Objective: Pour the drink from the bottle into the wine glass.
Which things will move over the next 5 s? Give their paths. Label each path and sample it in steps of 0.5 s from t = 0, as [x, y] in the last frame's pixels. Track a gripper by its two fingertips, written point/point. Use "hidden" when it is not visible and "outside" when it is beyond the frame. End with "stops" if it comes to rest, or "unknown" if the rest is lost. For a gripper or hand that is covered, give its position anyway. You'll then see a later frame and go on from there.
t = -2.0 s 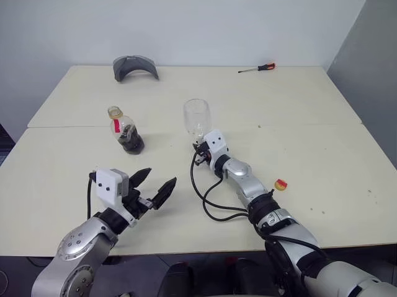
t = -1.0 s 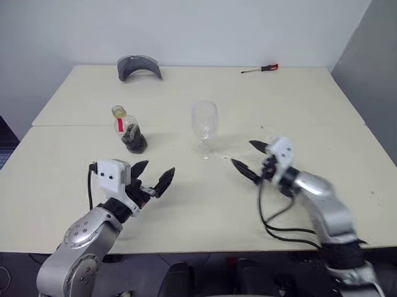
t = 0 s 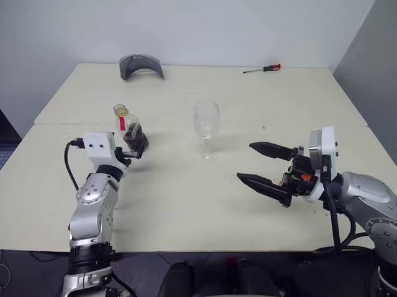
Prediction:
plastic bottle of dark drink: [128, 131] [128, 131] [137, 124] [149, 115] [173, 99] [180, 95] [177, 98] [173, 88] [173, 86] [174, 79] [174, 75]
left gripper: [113, 133]/[144, 135] [117, 126]/[147, 128] [127, 116]/[153, 120] [137, 107]/[161, 112] [162, 91]/[185, 101] [172, 84]/[189, 100] [176, 87]/[182, 108] [174, 76]/[178, 99] [176, 74]/[176, 97] [179, 67]/[174, 91] [180, 64]/[173, 88]
right gripper: [237, 174]/[249, 145] [235, 171]/[249, 144] [235, 168]/[250, 140] [236, 163]/[251, 136] [229, 129]/[247, 106] [222, 121]/[240, 98] [218, 120]/[236, 98] stops

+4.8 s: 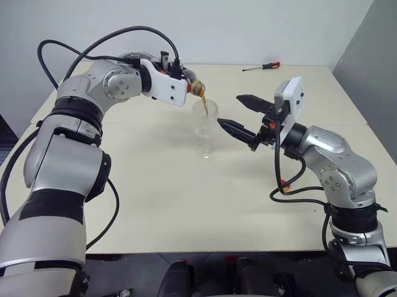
plastic bottle of dark drink: [174, 76] [174, 74] [174, 72] [174, 69] [174, 67] [174, 65] [174, 63] [170, 58] [164, 49] [158, 41] [140, 72]
left gripper: [180, 65]/[174, 88] [180, 63]/[173, 86] [180, 61]/[172, 84] [181, 58]/[172, 81] [181, 56]/[171, 79] [181, 54]/[171, 77] [182, 53]/[171, 75] [174, 48]/[172, 68] [160, 41]/[172, 55] [146, 34]/[173, 41] [128, 67]/[152, 70]
right gripper: [217, 119]/[236, 97] [219, 118]/[238, 97] [219, 118]/[239, 97] [220, 118]/[239, 97] [220, 118]/[240, 97] [220, 117]/[240, 96] [221, 117]/[240, 96] [221, 118]/[240, 97] [222, 119]/[241, 98] [222, 120]/[241, 98] [222, 136]/[239, 112]

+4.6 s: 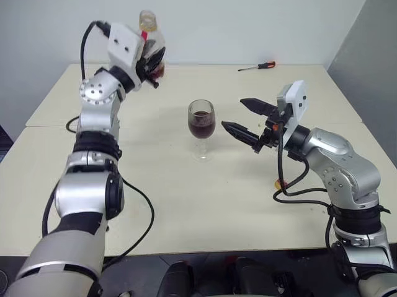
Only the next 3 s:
plastic bottle of dark drink: [151, 47] [137, 78] [123, 109] [113, 134] stops
left gripper: [139, 41]/[165, 47] [125, 73]/[149, 76] [111, 105]/[133, 104] [97, 130]/[122, 127] [111, 142]/[139, 141] [125, 154]/[155, 155] [146, 164]/[175, 168]
right gripper: [221, 122]/[240, 100] [222, 140]/[239, 115] [222, 158]/[237, 130] [223, 171]/[237, 140] [230, 170]/[246, 142] [237, 169]/[256, 144] [251, 160]/[275, 143]

